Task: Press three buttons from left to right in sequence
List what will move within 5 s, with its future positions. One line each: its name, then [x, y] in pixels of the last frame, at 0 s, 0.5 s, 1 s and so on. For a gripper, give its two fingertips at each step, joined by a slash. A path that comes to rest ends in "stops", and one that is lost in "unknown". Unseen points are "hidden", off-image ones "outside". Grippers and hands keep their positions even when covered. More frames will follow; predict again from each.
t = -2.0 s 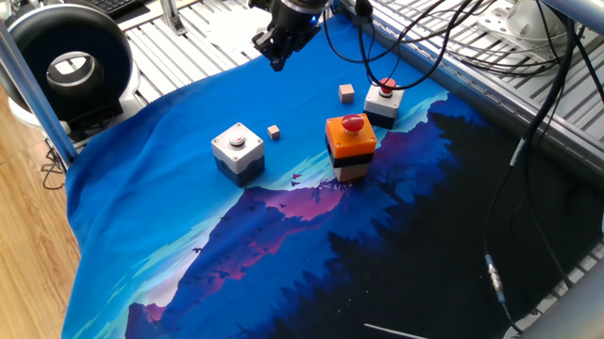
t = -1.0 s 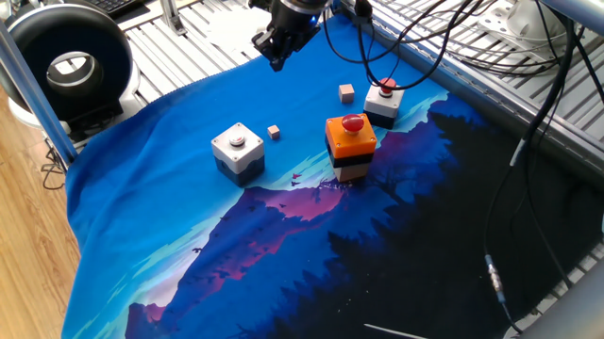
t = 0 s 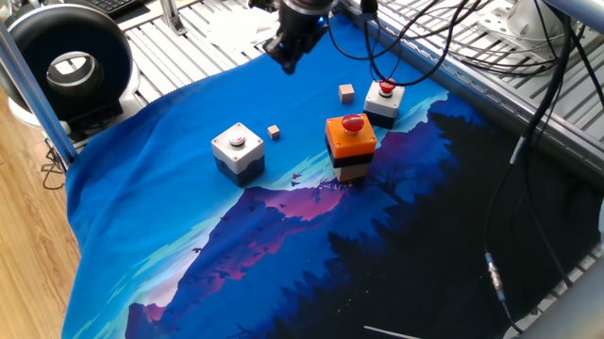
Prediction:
gripper: [286, 72]/[287, 72] [306, 81]/[306, 81] [300, 85]/[300, 84] [304, 85]/[304, 85] [308, 86]/[309, 86] [322, 72]/[322, 72] [342, 59]/[342, 59] [350, 67]/[350, 66] [363, 65]/[363, 65] [383, 64]/[384, 64] [389, 72]/[389, 72]

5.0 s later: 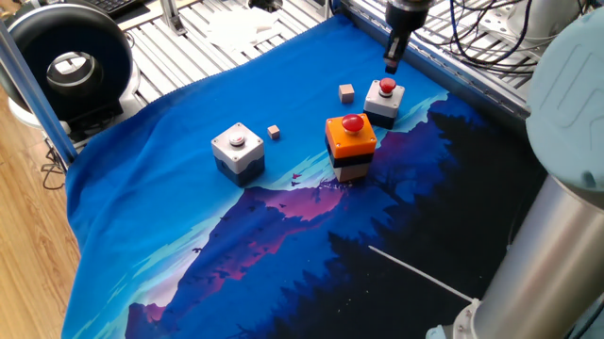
gripper: [389, 72]/[389, 72] [385, 78]/[385, 78] [383, 80]/[383, 80] [385, 81]/[385, 81] [385, 83]/[385, 82] [384, 85]/[384, 84] [385, 80]/[385, 80] [384, 71]/[384, 71] [377, 59]/[377, 59] [368, 74]/[368, 74] [363, 86]/[364, 86]

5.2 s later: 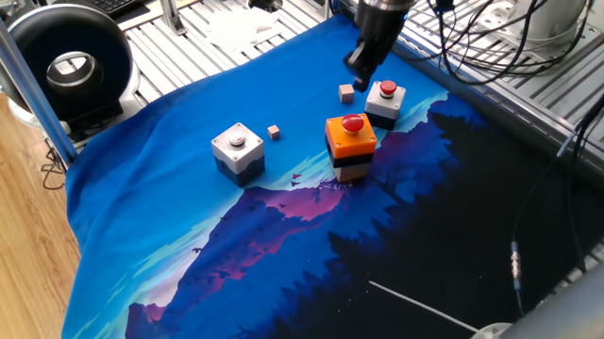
gripper: [358, 90]/[358, 90] [352, 104]/[353, 104] [350, 112]/[350, 112] [349, 116]/[349, 116] [352, 119]/[352, 119] [351, 120]/[351, 119] [347, 122]/[348, 121] [348, 121]/[348, 121] [354, 114]/[355, 114] [356, 100]/[356, 100] [351, 94]/[351, 94]

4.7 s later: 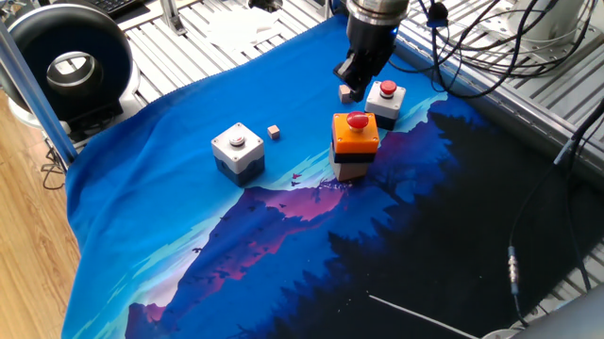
gripper: [354, 99]/[354, 98] [349, 91]/[350, 91] [349, 80]/[349, 80] [360, 75]/[361, 75] [366, 70]/[367, 70] [371, 73]/[371, 72] [338, 84]/[338, 84] [285, 102]/[285, 102] [251, 117]/[251, 116] stops

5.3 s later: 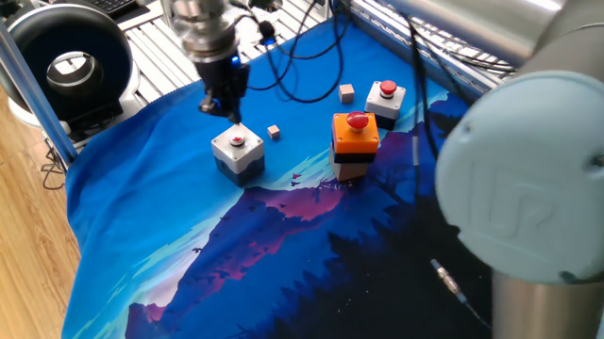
gripper: [236, 123]/[237, 123] [235, 131]/[236, 131] [232, 129]/[233, 128] [236, 132]/[236, 132] [238, 134]/[238, 134] [238, 136]/[239, 136] stops

